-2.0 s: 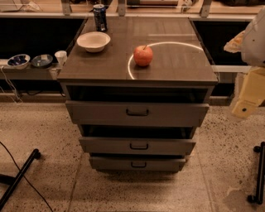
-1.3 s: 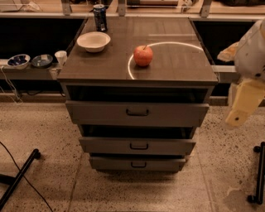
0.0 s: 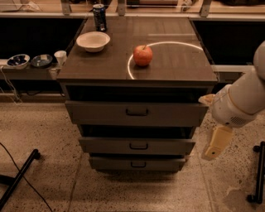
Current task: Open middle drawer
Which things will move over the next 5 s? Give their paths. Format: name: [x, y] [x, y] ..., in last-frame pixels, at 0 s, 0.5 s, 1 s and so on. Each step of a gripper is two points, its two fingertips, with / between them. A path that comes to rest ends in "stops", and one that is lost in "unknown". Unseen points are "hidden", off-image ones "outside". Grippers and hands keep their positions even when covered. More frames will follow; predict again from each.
robot gripper: [199, 100]/[205, 158] [188, 114]/[193, 168] [181, 120]/[187, 172] [176, 122]/[184, 172] [172, 127]/[180, 172] [168, 130]/[176, 171] [167, 130]/[173, 169] [165, 130]/[169, 168] [164, 132]/[166, 166] [163, 135]/[164, 162] [162, 137]/[163, 161]

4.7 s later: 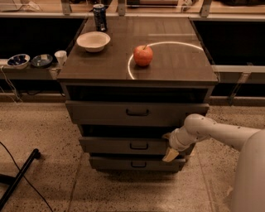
gray drawer with black handle: [137, 141] [137, 141] [137, 143] [137, 145] [137, 148] [137, 151] [137, 153] stops
robot gripper: [162, 136]/[163, 160] [162, 137]/[163, 162] [162, 141]/[163, 167] [162, 145]/[164, 174] [162, 151]/[166, 180] [162, 155]/[167, 186] [162, 160]/[169, 191] [162, 160]/[169, 192] [161, 154]/[170, 186] [161, 148]/[172, 192] [161, 144]/[173, 189]

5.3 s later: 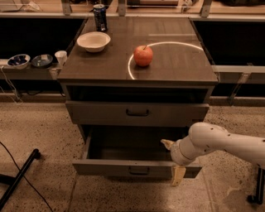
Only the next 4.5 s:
gray drawer with black handle: [137, 153] [137, 153] [137, 153] [137, 153] [137, 153] [137, 153] [137, 153] [137, 157] [137, 161] [137, 164]
robot gripper: [161, 141]/[172, 185] [161, 144]/[168, 173] [161, 146]/[165, 161] [161, 148]/[163, 153] [161, 147]/[162, 151] [159, 150]/[160, 154] [158, 156]/[159, 160] [157, 163]/[158, 168] [153, 170]/[155, 175] [151, 177]/[153, 181]

